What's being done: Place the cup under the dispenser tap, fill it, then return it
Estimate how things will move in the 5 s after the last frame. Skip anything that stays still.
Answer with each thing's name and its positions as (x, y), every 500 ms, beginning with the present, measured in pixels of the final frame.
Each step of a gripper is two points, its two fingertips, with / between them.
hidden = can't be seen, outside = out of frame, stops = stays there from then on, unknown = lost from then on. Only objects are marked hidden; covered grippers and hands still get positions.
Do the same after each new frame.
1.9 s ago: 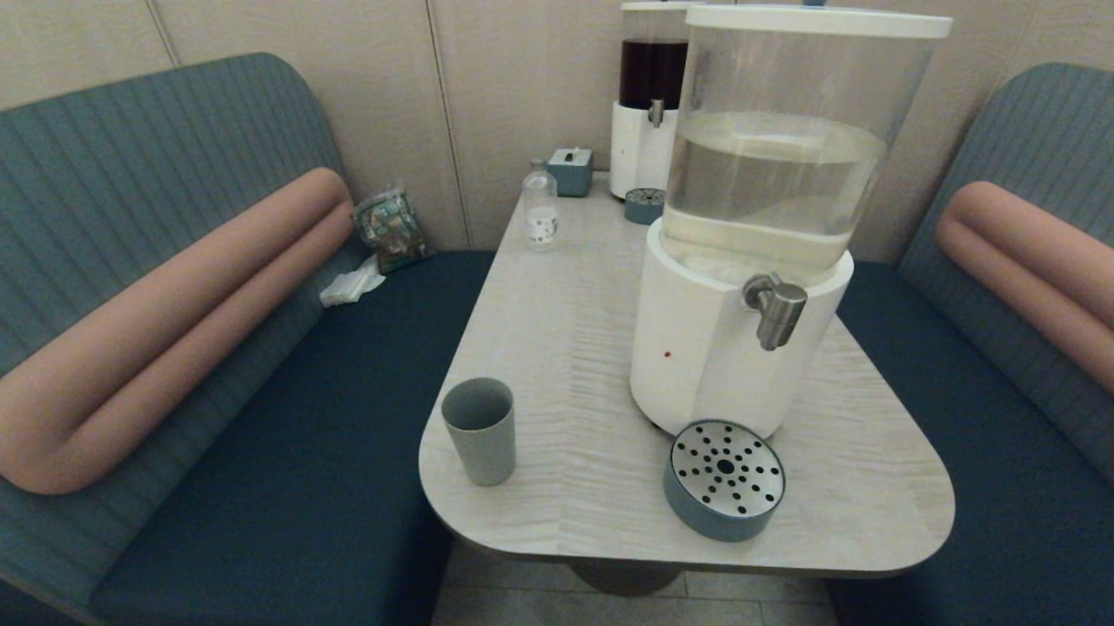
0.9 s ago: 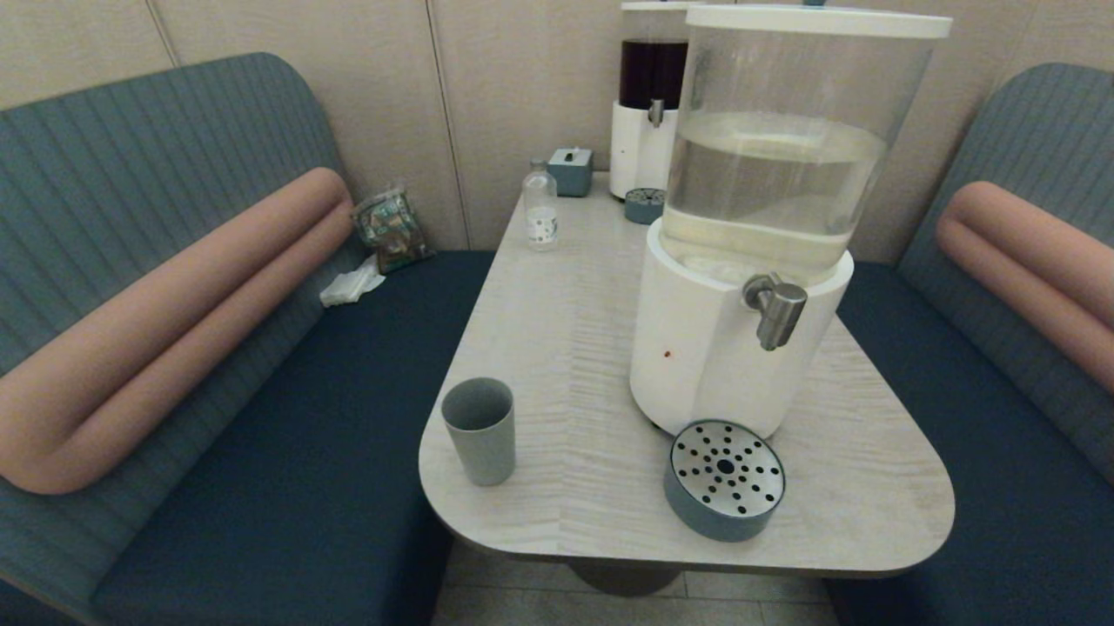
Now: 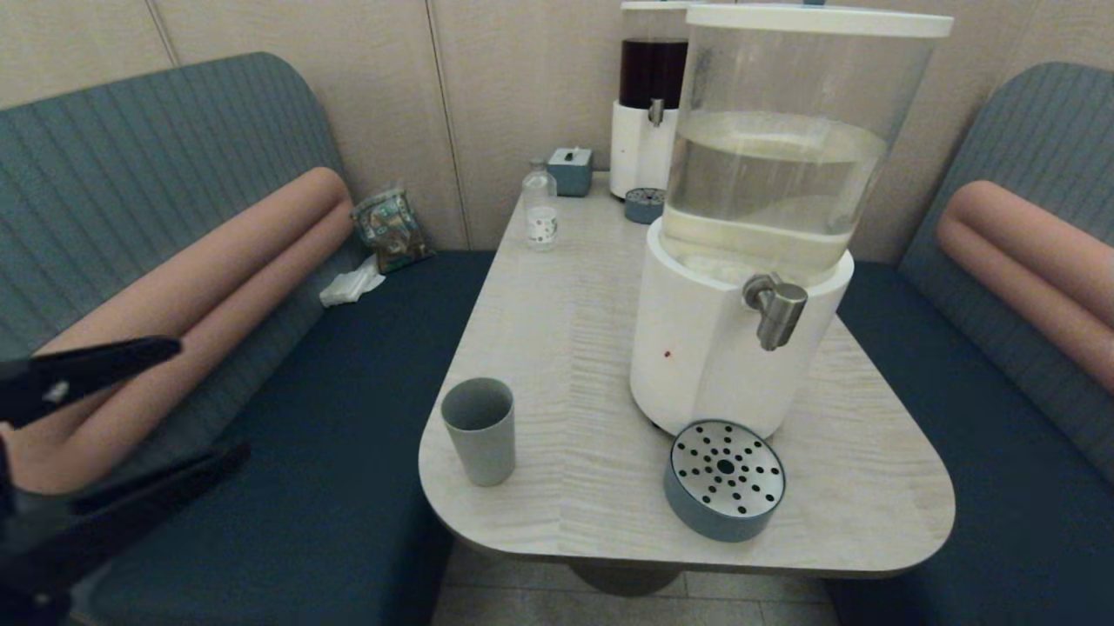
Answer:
grey-green cup: (480, 431) (480, 431) (480, 431) (480, 431) (482, 431) (486, 428) (491, 426) (532, 411) (625, 387) (682, 390) (708, 400)
robot's left gripper: (171, 339)/(228, 436) (321, 356)/(371, 430) (374, 395)/(402, 451) (404, 402)/(429, 451) (451, 403)/(474, 454) (486, 396)/(515, 444) (492, 401)/(512, 428) (536, 391)/(564, 421) (636, 349)/(674, 382) (685, 363)/(725, 396) (716, 385)/(757, 420)

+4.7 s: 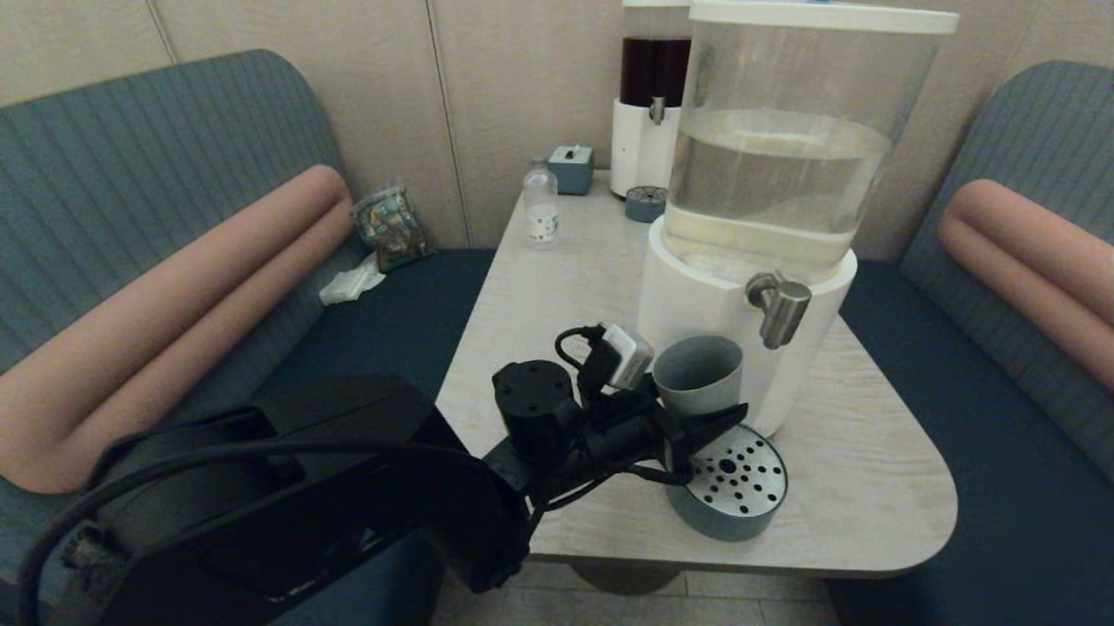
grey-green cup: (698, 393) (713, 403) (728, 414) (738, 421) stops
robot's left gripper: (699, 367)/(739, 401) (717, 390)/(758, 425) (709, 394)/(764, 442) (706, 395)/(769, 451) (685, 420)/(751, 484) (639, 438)/(695, 498) (300, 233)/(302, 233) outside outside outside outside

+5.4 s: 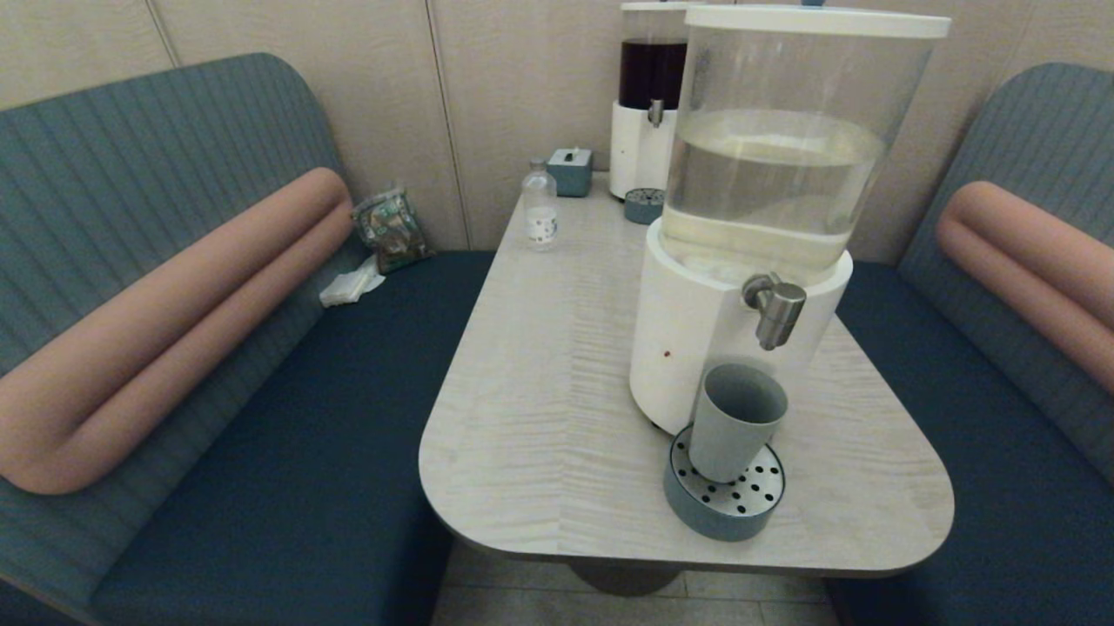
metal tap lever: (775, 282) (775, 282) (775, 282) (775, 282) (775, 282) (775, 282) (770, 283) (753, 286) (743, 289) stops
robot's right gripper: outside outside (1109, 303)/(1110, 303) (938, 275)/(939, 274) (837, 263)/(838, 262) (795, 269)/(797, 268) (777, 278)/(779, 277) (754, 285)/(755, 285) (742, 298)/(743, 297) (740, 290)/(741, 289) (737, 288)/(738, 287)

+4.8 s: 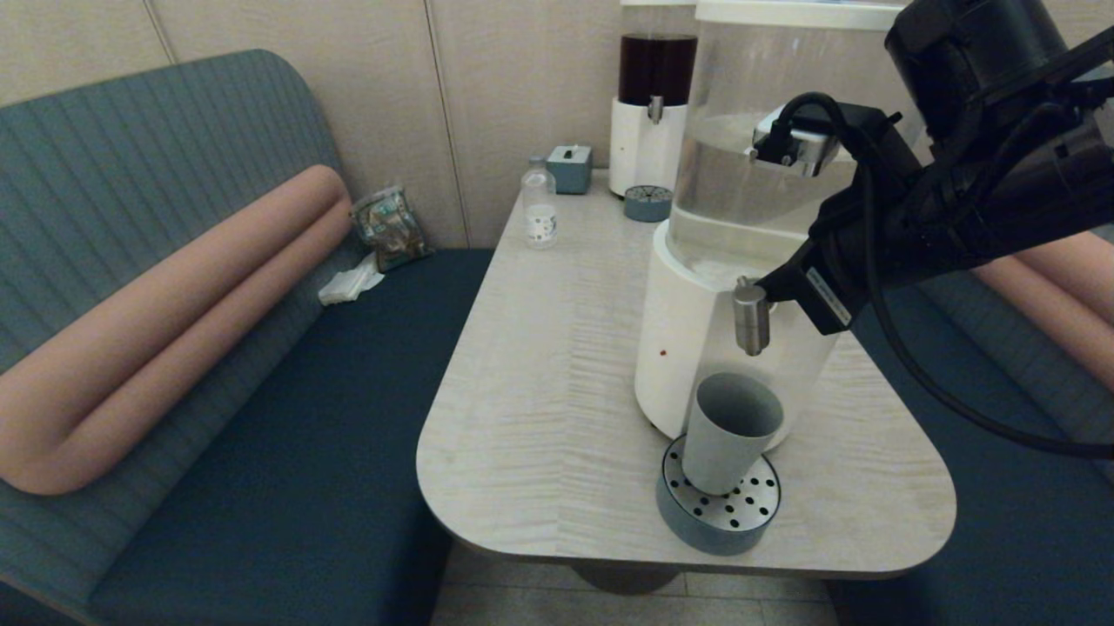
robot's right gripper: (738, 287)/(739, 285) (758, 298)/(759, 297) (808, 297)/(809, 295) (814, 263)/(816, 262) (773, 258)/(775, 258) (770, 265)/(772, 265) (765, 274)/(767, 274) (750, 275)/(753, 274) (740, 278)/(742, 278) (730, 283)/(732, 283) (724, 287)/(726, 286)

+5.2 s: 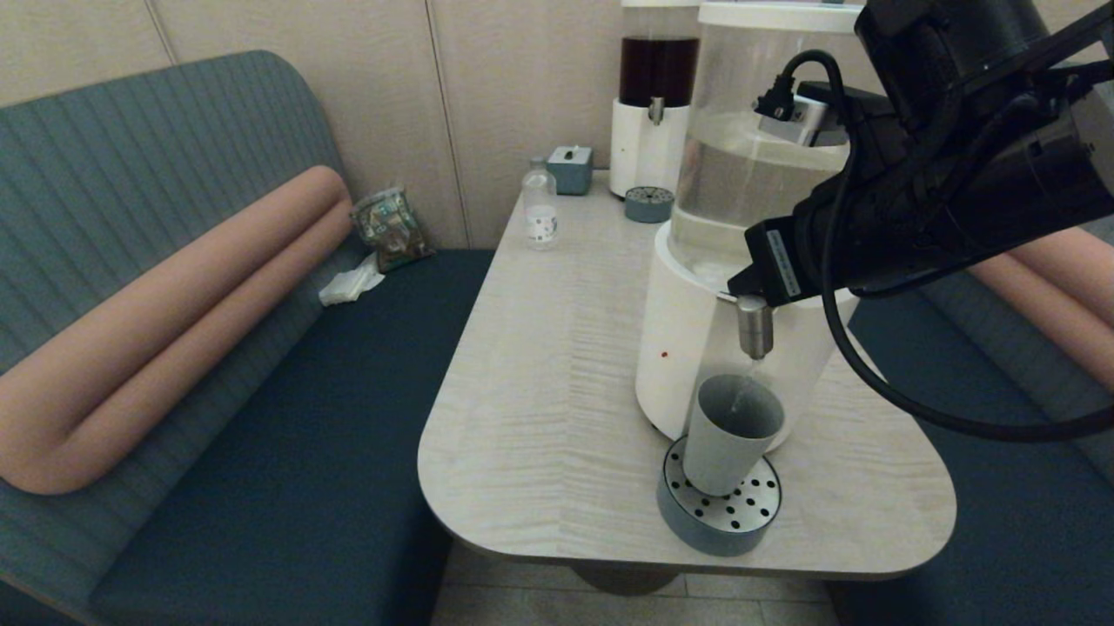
robot's right gripper: (724, 287)/(726, 287) (723, 286)/(725, 286) (755, 263)/(757, 262) (849, 243)/(851, 243) outside outside outside outside outside outside outside

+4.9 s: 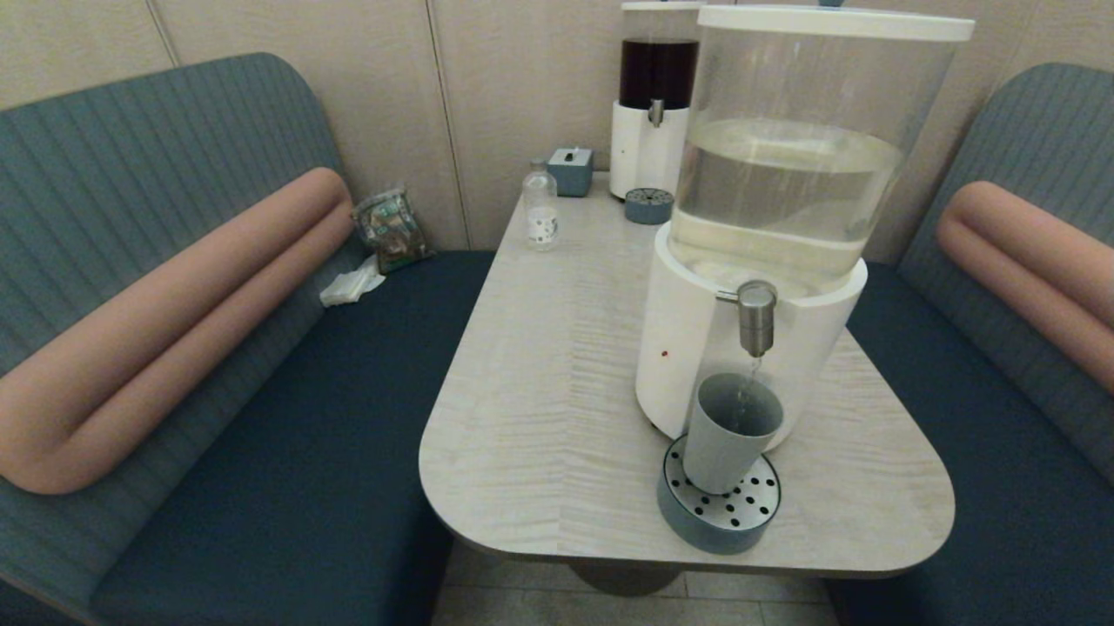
robot's left gripper: outside outside outside (114, 244)/(115, 244) (425, 210)/(425, 208) (564, 260)/(564, 260) (642, 311)/(643, 311) (684, 313)/(685, 313) (697, 302)/(698, 302) (707, 289)/(708, 289) (717, 287)/(718, 287)

